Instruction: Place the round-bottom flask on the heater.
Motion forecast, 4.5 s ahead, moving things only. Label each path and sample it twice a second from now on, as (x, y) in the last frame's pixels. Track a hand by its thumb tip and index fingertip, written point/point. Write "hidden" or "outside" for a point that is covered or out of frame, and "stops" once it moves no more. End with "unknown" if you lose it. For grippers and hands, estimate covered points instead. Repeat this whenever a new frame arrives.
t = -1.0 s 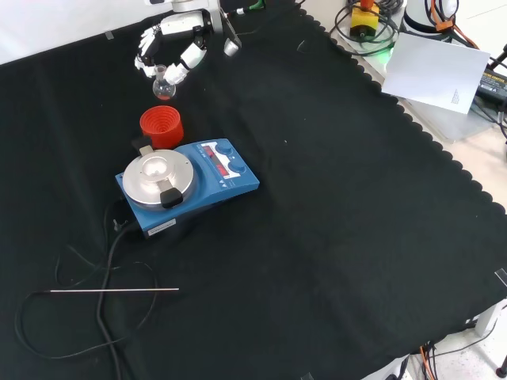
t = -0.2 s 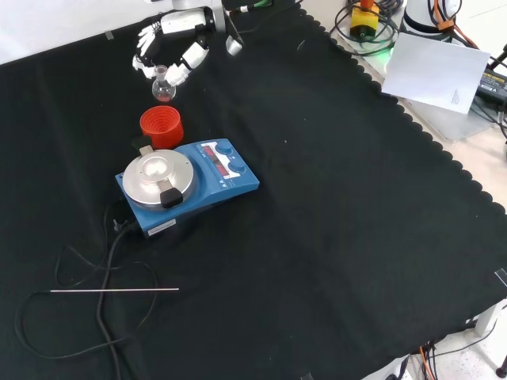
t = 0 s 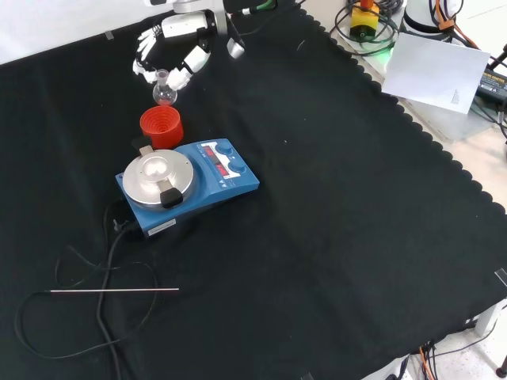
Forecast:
clear round-bottom flask: (164, 89) (164, 104) (159, 121) (153, 140) (155, 153) (156, 158) (155, 161) stops
white five-fingered robot hand: (170, 82)/(155, 78) (170, 97)/(155, 92) (166, 114)/(149, 110) (162, 133)/(145, 131) (164, 145)/(147, 143) (165, 150)/(147, 149) (164, 154)/(146, 152) (165, 155)/(143, 153) (169, 152)/(130, 149) (172, 144)/(129, 139)

